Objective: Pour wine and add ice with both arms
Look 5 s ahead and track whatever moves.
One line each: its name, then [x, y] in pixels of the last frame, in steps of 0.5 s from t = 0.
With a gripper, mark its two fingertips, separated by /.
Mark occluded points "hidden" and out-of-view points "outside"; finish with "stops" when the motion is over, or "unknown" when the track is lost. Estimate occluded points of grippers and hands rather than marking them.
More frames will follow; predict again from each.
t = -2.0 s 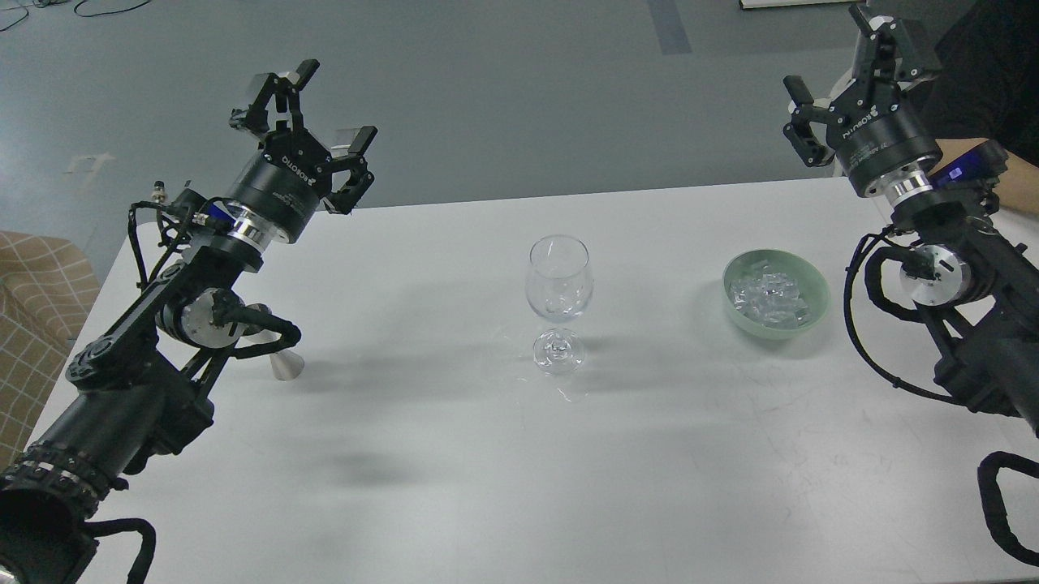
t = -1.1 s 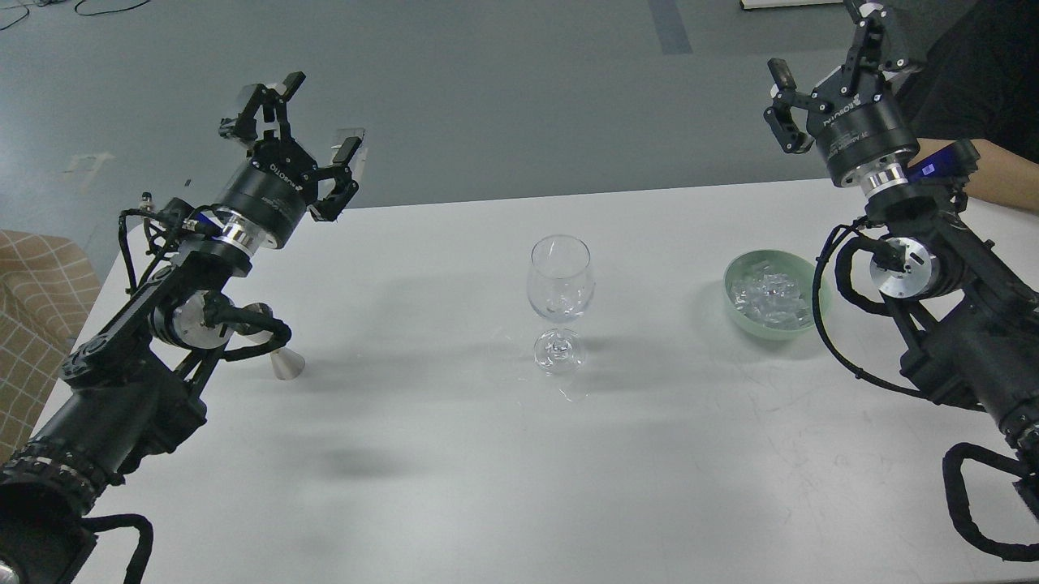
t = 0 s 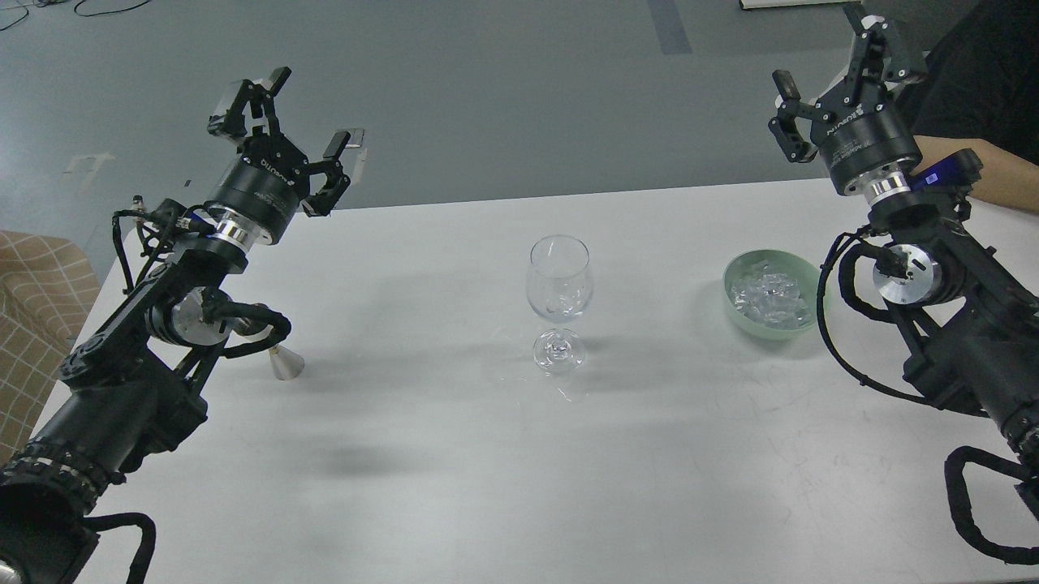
robot's left gripper: [285, 72]/[341, 130] [293, 71]/[350, 131] [268, 76]/[335, 133] [126, 156]/[217, 196] [100, 317]/[192, 333] [162, 372]/[245, 379] [191, 362]/[268, 370] [213, 348]/[286, 356] [242, 339]/[312, 348] [264, 324]/[317, 333] [267, 324]/[312, 332]
robot's right gripper: [846, 12]/[780, 74] [841, 15]/[776, 77] [842, 15]/[777, 77] [839, 23]/[775, 84] [832, 35]/[770, 95] stops

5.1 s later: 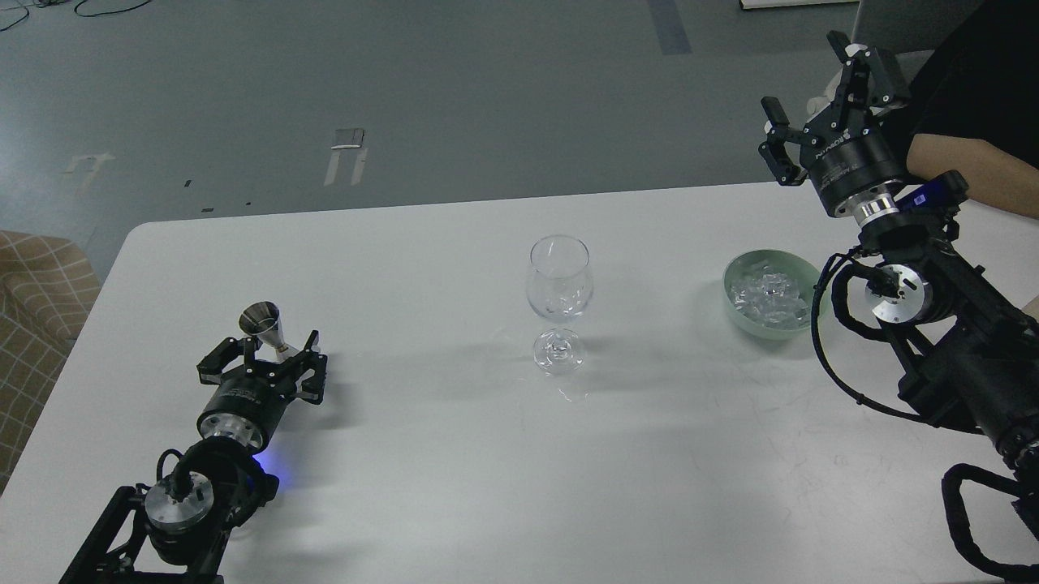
steel jigger: [274, 342] [274, 342] [279, 341] [292, 334] [293, 319] [294, 300] [327, 273] [357, 249] [401, 239] [424, 234] [451, 227]
robot's left gripper: [267, 325]/[311, 333] [271, 316]/[304, 322] [279, 319]/[301, 323] [298, 321]/[300, 321] [300, 314]/[300, 314] [301, 284]/[301, 284] [343, 247]/[343, 247] [372, 222]/[372, 222] [420, 219]/[420, 219] [439, 216]/[439, 216] [477, 213]/[477, 213]

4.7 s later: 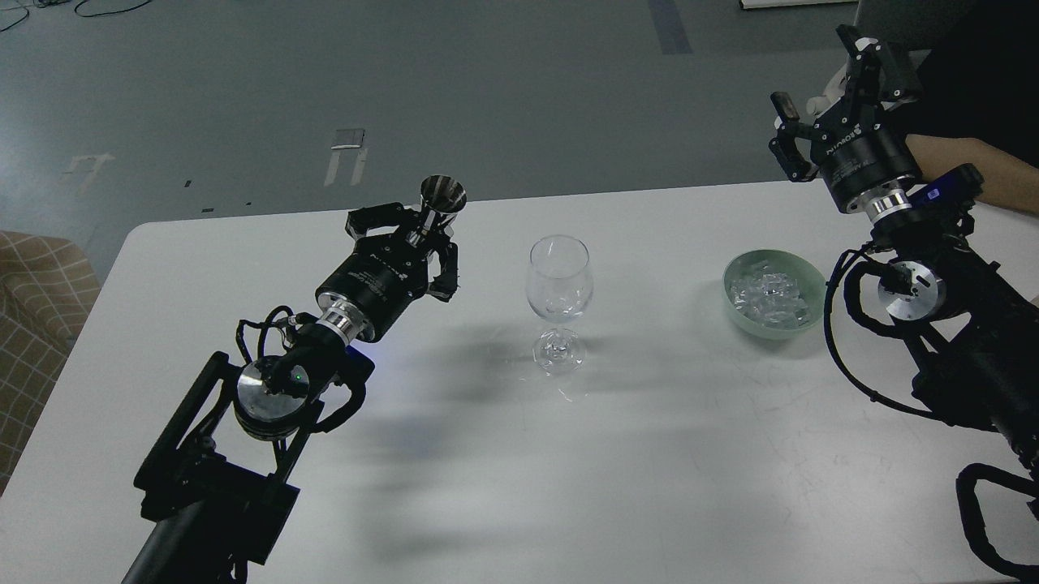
steel jigger: [429, 224] [472, 230] [477, 229] [482, 228] [487, 227] [490, 221] [500, 222] [503, 223] [499, 222] [496, 222] [493, 216]
robot's left gripper: [444, 205]/[444, 205] [490, 213]/[490, 213] [492, 204]/[492, 204] [505, 207]/[505, 207] [502, 209]/[502, 209] [505, 201]/[505, 201] [514, 203]/[514, 203] [515, 208]/[515, 208] [511, 207]/[511, 207] [510, 206]/[510, 206] [503, 201]/[503, 201]

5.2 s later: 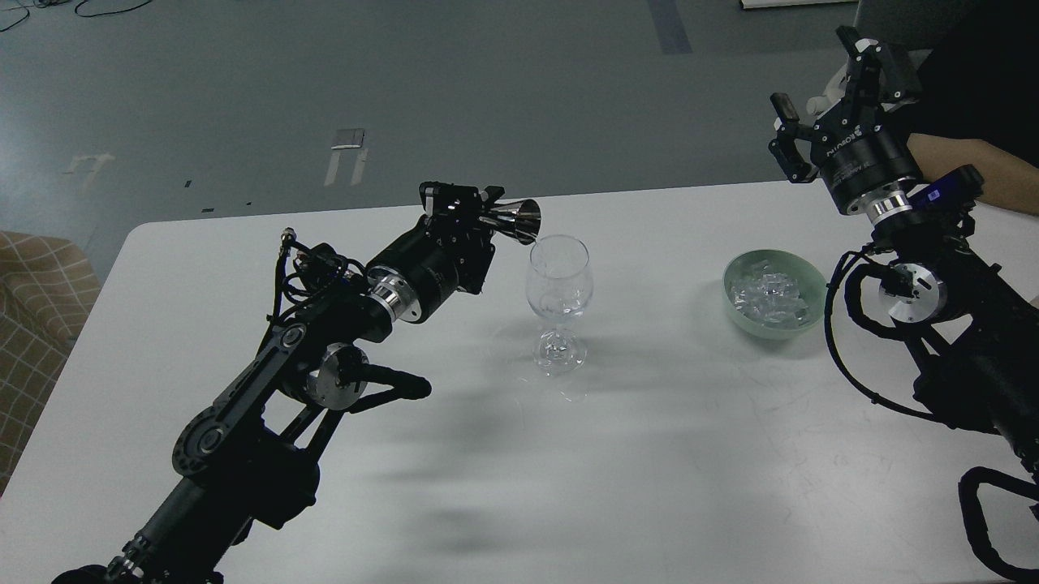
steel jigger: [492, 213] [492, 210] [495, 205] [496, 197] [489, 190] [493, 180] [503, 179] [491, 167] [354, 191] [298, 242] [297, 287]
robot's left gripper: [500, 197]/[500, 197] [497, 191]/[497, 191] [507, 180]/[507, 180] [508, 170]/[508, 170] [505, 164]/[505, 164] [513, 154]/[513, 154] [523, 155]/[523, 155] [496, 144]/[496, 144] [375, 169]/[375, 169] [310, 232]/[310, 232] [306, 271]/[316, 273]

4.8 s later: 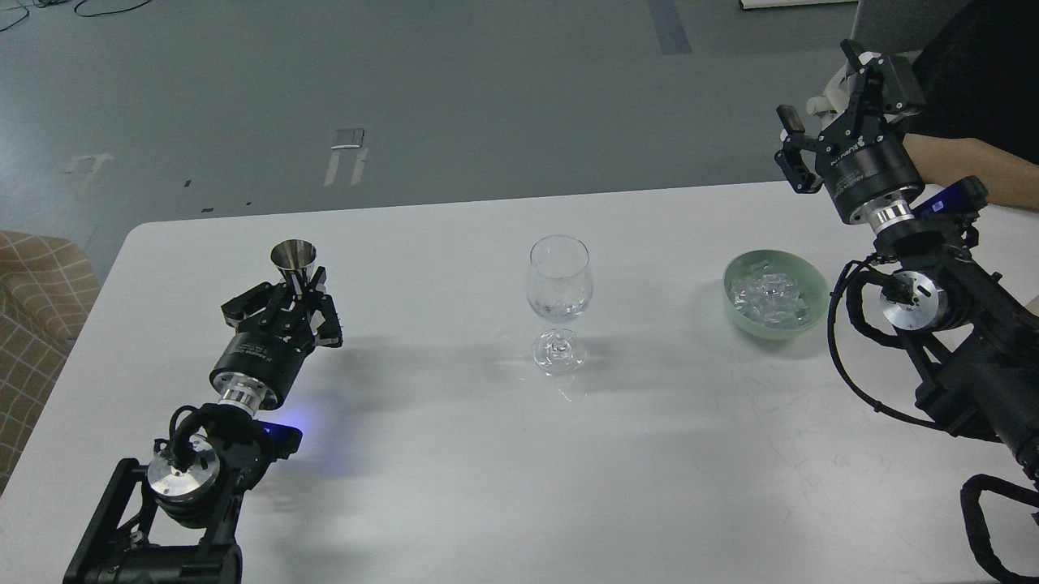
steel jigger: [299, 284] [292, 294] [291, 308] [294, 315] [297, 322] [299, 326] stops
robot's left gripper: [311, 267]/[312, 267] [293, 278]/[309, 280] [285, 282]/[308, 285] [280, 283]/[312, 288] [280, 284]/[313, 290] [280, 288]/[317, 294] [271, 287]/[327, 297] [264, 291]/[332, 305] [252, 316]/[320, 332] [229, 344]/[300, 359] [64, 262]/[152, 290]

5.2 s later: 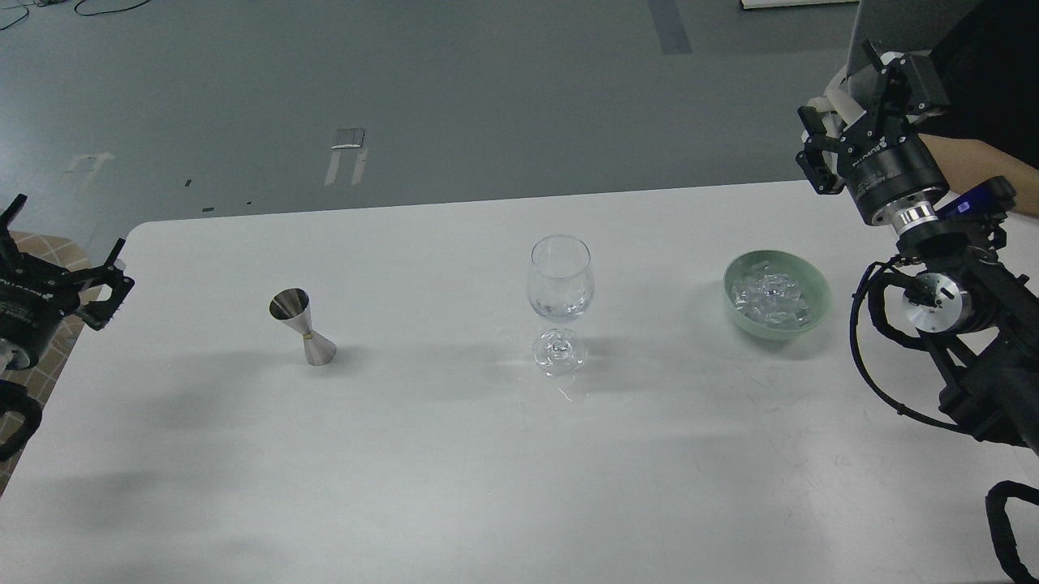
robot's left gripper: [22, 201]/[113, 239] [226, 101]/[269, 167] [293, 111]/[331, 176] [304, 112]/[341, 177] stops
robot's right gripper: [866, 48]/[805, 109] [877, 48]/[836, 115] [886, 131]/[911, 168] [852, 232]/[912, 214] [802, 272]/[857, 257] [765, 275]/[806, 264] [762, 280]/[792, 271] [757, 287]/[787, 279] stops

